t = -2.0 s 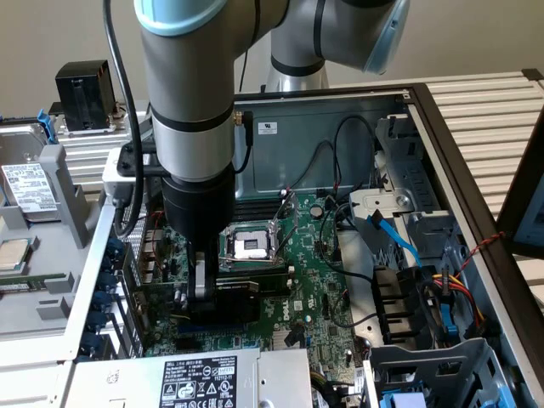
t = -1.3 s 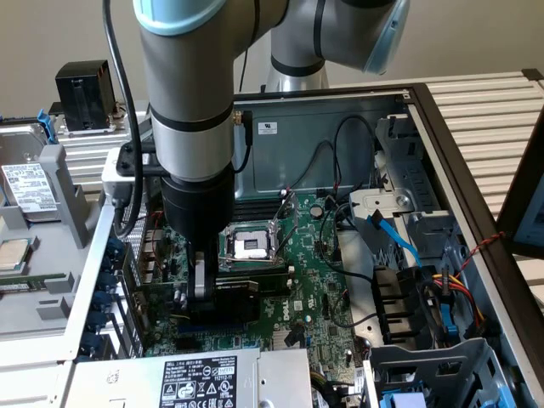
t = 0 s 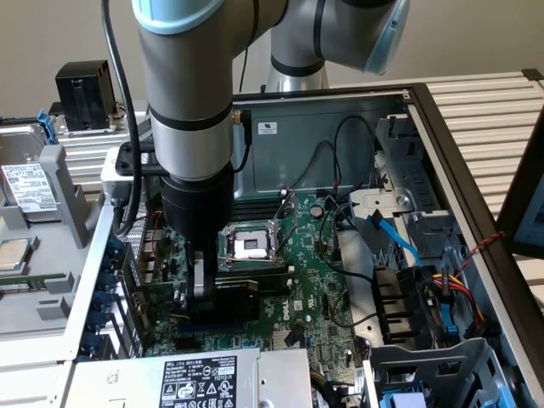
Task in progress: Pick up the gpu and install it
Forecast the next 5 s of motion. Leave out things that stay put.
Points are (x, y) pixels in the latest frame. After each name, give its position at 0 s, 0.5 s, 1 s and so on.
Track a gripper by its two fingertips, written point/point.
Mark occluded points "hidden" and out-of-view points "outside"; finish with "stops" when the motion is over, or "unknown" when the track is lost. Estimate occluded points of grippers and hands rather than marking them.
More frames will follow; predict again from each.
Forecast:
gripper: (222, 320)/(220, 332) (221, 319)/(219, 332) (220, 319)/(218, 332) (221, 314)/(217, 337) (221, 314)/(217, 336) (220, 312)/(217, 335) (220, 310)/(216, 333) (219, 306)/(215, 328) (216, 292)/(212, 314) (211, 274)/(207, 296) (210, 268)/(206, 290)

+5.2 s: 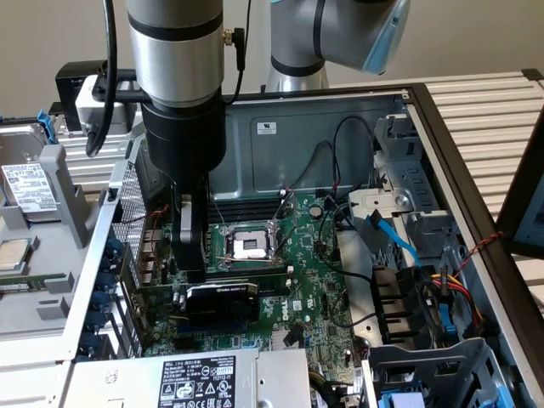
gripper: (210, 268)/(206, 290) (210, 268)/(206, 290) (210, 268)/(206, 290) (209, 274)/(207, 284) (207, 279)/(207, 279) (201, 281)/(201, 281) (200, 282)/(200, 282) (198, 285)/(198, 285) (200, 291)/(200, 291) (197, 294)/(197, 295) (197, 295)/(197, 295)

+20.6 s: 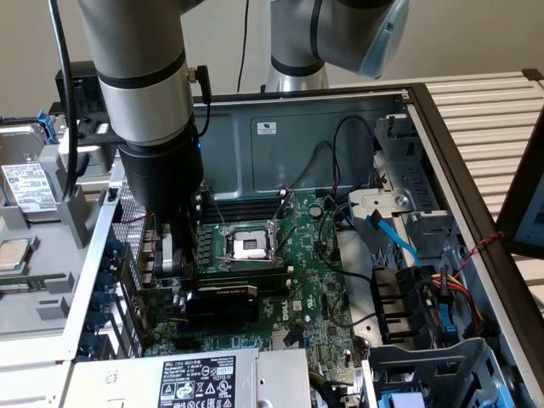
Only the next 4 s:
gripper: (200, 303)/(200, 303) (200, 303)/(200, 303) (200, 301)/(200, 301) (196, 288)/(196, 288) (192, 272)/(192, 273) (196, 267)/(196, 268) stops

